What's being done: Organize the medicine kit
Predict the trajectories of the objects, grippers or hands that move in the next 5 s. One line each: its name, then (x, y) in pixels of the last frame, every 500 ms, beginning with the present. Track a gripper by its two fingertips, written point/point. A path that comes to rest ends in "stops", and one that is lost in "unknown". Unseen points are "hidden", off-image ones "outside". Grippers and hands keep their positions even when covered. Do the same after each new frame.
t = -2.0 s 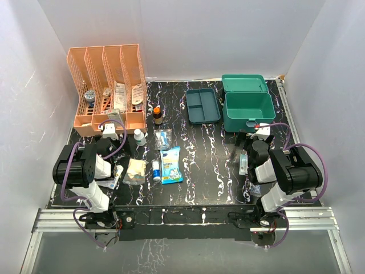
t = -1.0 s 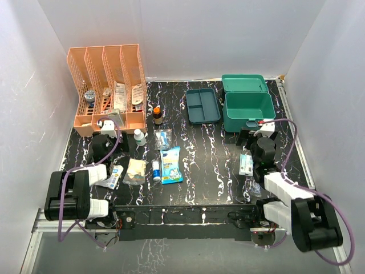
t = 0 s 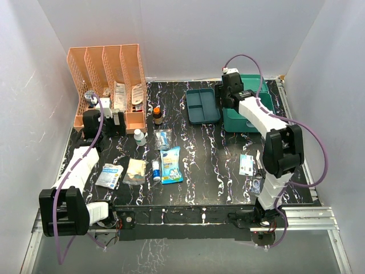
green medicine box with hinged lid: (248, 104) (250, 104) (253, 105) (241, 111) (229, 118) (223, 124) (221, 126) (221, 126) (219, 126) stops
robot's left gripper: (105, 125)/(125, 125) (106, 128)/(126, 128) (107, 130)/(127, 130) (107, 130)/(127, 130) (107, 131)/(127, 130) (108, 132)/(127, 131) stops
robot's right gripper: (221, 104)/(235, 103) (228, 113)/(231, 113) (233, 112)/(235, 112) (222, 111)/(224, 111) (202, 130)/(203, 130) (198, 136)/(199, 136) (197, 140)/(199, 140) (197, 139)/(198, 139) (197, 140)/(198, 140) (192, 141)/(194, 141) (187, 140)/(196, 140)

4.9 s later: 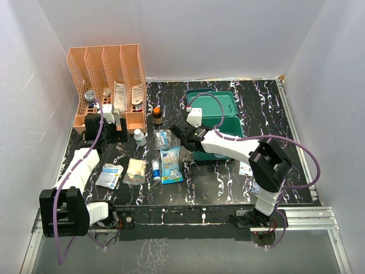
brown bottle with orange cap: (157, 116) (157, 116) (157, 116) (157, 116) hidden hidden hidden hidden hidden (164, 103) (175, 101)
robot's left gripper: (109, 133)/(128, 133) (109, 130)/(129, 130) (128, 109)/(148, 113) (144, 113)/(162, 118) (147, 114)/(164, 120) (149, 114)/(167, 119) (153, 113)/(170, 118) (155, 114)/(163, 116) (156, 115)/(163, 117) (163, 106)/(169, 110) (173, 99)/(180, 103)
robot's right gripper: (188, 140)/(195, 140) (186, 139)/(199, 140) (192, 125)/(207, 128) (207, 119)/(224, 123) (206, 119)/(223, 122) (205, 120)/(222, 123) (204, 120)/(220, 123) (204, 121)/(220, 123) (206, 122)/(220, 125) (207, 121)/(222, 125) (216, 113)/(232, 118)

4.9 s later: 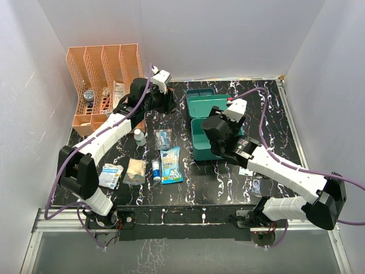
brown bottle with orange cap: (171, 101) (201, 104) (217, 115) (228, 123) (229, 130) (230, 136) hidden hidden hidden hidden hidden
robot's left gripper: (171, 101)/(177, 104) (201, 105)/(206, 108) (216, 117)/(221, 119) (230, 129)/(235, 130) (228, 134)/(234, 135) (231, 140)/(237, 140) (228, 142)/(237, 143) (228, 142)/(239, 145) (228, 131)/(239, 136) (196, 114)/(208, 121) (147, 129)/(161, 136)
robot's right gripper: (215, 115)/(230, 120) (229, 107)/(250, 117) (244, 108)/(267, 122) (247, 110)/(270, 125) (248, 111)/(271, 125) (250, 111)/(272, 126) (249, 113)/(272, 127) (249, 115)/(271, 129) (247, 115)/(269, 129) (240, 117)/(263, 129) (232, 119)/(256, 129)

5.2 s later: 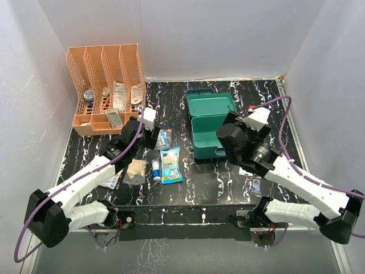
white plastic bottle: hidden hidden hidden hidden hidden hidden hidden (175, 111) (197, 119) (210, 127) (211, 135)
robot's left gripper: (141, 129)/(155, 135) (130, 136)/(146, 141) (126, 135)/(143, 137) (127, 136)/(143, 137) (130, 137)/(145, 137) (135, 135)/(143, 135) (144, 123)/(153, 125) (170, 100)/(177, 104) (201, 114)/(207, 118) (217, 123)/(223, 127) (212, 130)/(216, 136)
robot's right gripper: (231, 119)/(254, 129) (223, 121)/(245, 130) (220, 122)/(242, 130) (216, 122)/(238, 129) (213, 120)/(236, 128) (213, 121)/(235, 128) (215, 122)/(237, 130) (225, 120)/(247, 131) (239, 120)/(260, 132) (243, 120)/(264, 134) (245, 122)/(266, 136)

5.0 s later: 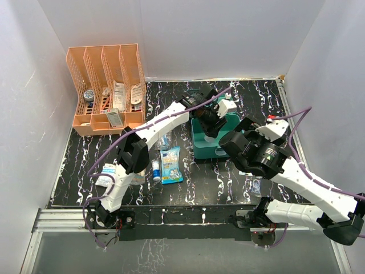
blue and white tube: (156, 171) (156, 171) (156, 171) (156, 171) (156, 171) (156, 171) (156, 170) (157, 170) (159, 166) (178, 144) (196, 122)
robot's left gripper: (212, 130)/(216, 136) (202, 131)/(204, 139) (203, 129)/(205, 143) (206, 118)/(211, 133) (165, 96)/(182, 110) (144, 135)/(159, 136) (144, 166)/(158, 163) (148, 170)/(161, 167) (156, 167)/(158, 167) (163, 134)/(164, 135) (193, 115)/(194, 116)
robot's right gripper: (245, 122)/(266, 136) (245, 122)/(266, 136) (245, 123)/(266, 137) (244, 125)/(265, 138) (235, 124)/(257, 135) (220, 125)/(243, 131) (221, 125)/(244, 132) (224, 127)/(247, 134) (222, 130)/(246, 136) (221, 123)/(245, 128) (224, 122)/(248, 124)

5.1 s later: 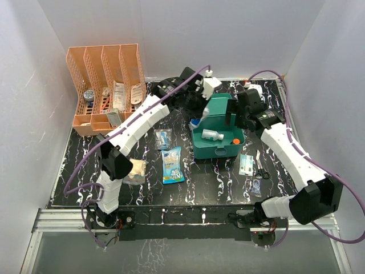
blue and white tube: (198, 119) (205, 122) (206, 128) (208, 135) (208, 141) stops
small clear bag with blue contents: (163, 139) (163, 139) (163, 139) (163, 139) (163, 139) (163, 139) (163, 139) (163, 140) (164, 128) (184, 118) (208, 130)
robot's left gripper: (199, 115)/(200, 116) (207, 120)/(207, 121) (209, 128)/(209, 129) (208, 129)/(208, 136) (207, 121)/(209, 135) (158, 95)/(169, 111) (156, 123)/(168, 125) (154, 135)/(165, 134) (160, 138)/(162, 138) (181, 99)/(182, 100) (202, 125)/(202, 127)
robot's right gripper: (228, 121)/(251, 124) (246, 116)/(270, 122) (250, 121)/(274, 127) (250, 125)/(274, 131) (249, 127)/(273, 133) (248, 127)/(271, 133) (245, 128)/(268, 133) (246, 130)/(269, 135) (248, 130)/(271, 135) (249, 130)/(272, 137) (254, 128)/(277, 136)

